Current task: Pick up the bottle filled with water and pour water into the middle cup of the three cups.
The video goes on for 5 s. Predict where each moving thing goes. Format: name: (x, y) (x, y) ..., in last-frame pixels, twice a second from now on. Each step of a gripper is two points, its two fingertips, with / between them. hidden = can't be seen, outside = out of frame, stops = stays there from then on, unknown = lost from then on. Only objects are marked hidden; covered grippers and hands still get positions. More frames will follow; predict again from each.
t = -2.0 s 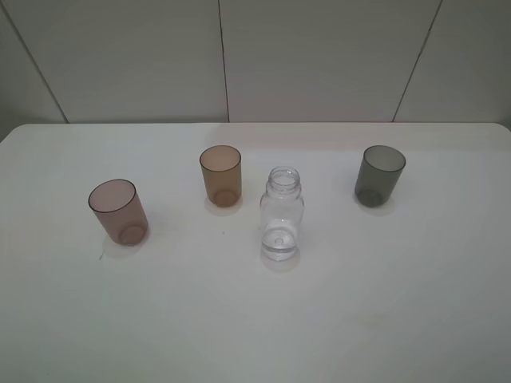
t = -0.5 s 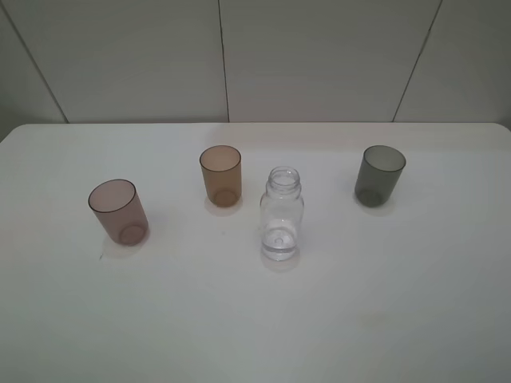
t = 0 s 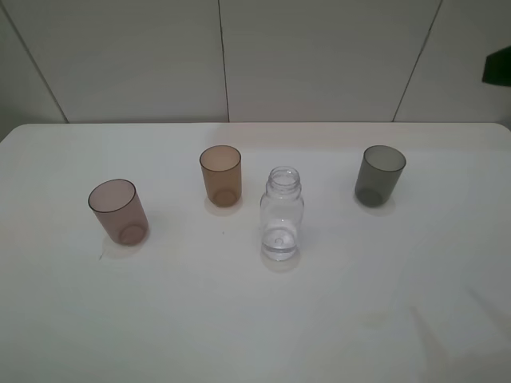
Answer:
clear plastic bottle: (282, 214) (282, 214) (282, 214) (282, 214) (282, 214) (282, 214) (282, 214) (281, 214) (281, 209) (283, 197) (285, 185)
black robot gripper: (483, 72)/(509, 48) (343, 170)/(401, 136) (309, 208)/(362, 173) (276, 246)/(322, 210) (264, 242)/(311, 212) (258, 226)/(306, 201) (255, 228)/(301, 206) (255, 226)/(295, 208) (251, 215)/(291, 199) (252, 205)/(291, 188) (254, 195)/(291, 177)

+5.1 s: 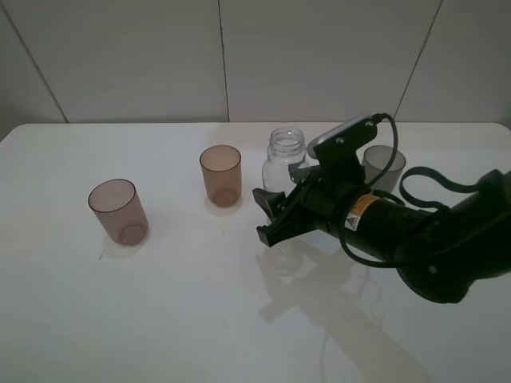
clear plastic bottle: (285, 182) (293, 129) (281, 131) (268, 133) (259, 134) (260, 133) (259, 127) (254, 119) (250, 117) (248, 113) (246, 109)
black robot gripper: (254, 192)/(291, 174) (266, 144)/(301, 127) (260, 146)/(288, 124) (255, 148)/(275, 121) (252, 150)/(265, 118) (255, 148)/(263, 116) (255, 143)/(258, 110) (252, 134)/(251, 102) (253, 134)/(242, 102) (255, 128)/(238, 98) (256, 123)/(235, 95)

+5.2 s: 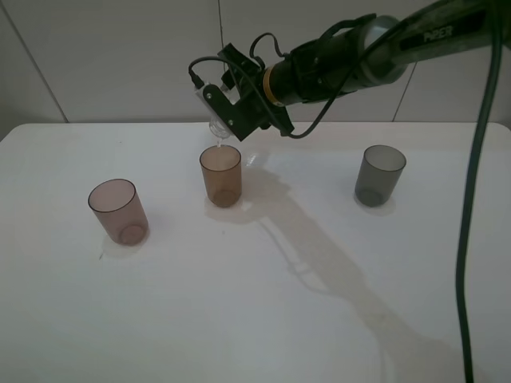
clear plastic bottle: (245, 107) (244, 107) (243, 107) (240, 107) (237, 106) (236, 105) (236, 104) (236, 104) (236, 100) (237, 77) (245, 91)
black robot gripper: (257, 120)/(233, 93) (260, 117)/(231, 91) (260, 116)/(229, 91) (257, 114)/(225, 92) (255, 112)/(222, 90) (253, 110)/(219, 89) (252, 108)/(217, 88) (252, 107)/(216, 88) (250, 105)/(220, 84) (240, 91)/(240, 61) (233, 109)/(259, 82)

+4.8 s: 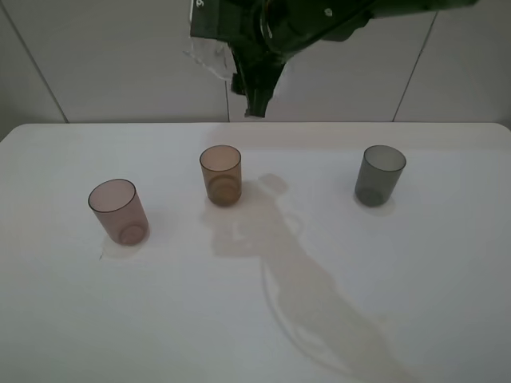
clear plastic bottle: (237, 65) (256, 117) (296, 155) (298, 169) (297, 182) (298, 189) stops
black robot gripper: (235, 85)/(251, 49) (236, 134)/(271, 113) (270, 166)/(307, 152) (271, 177)/(310, 166) (265, 186)/(314, 171) (261, 155)/(323, 134) (313, 122)/(377, 93) (423, 134)/(481, 98) outside outside outside

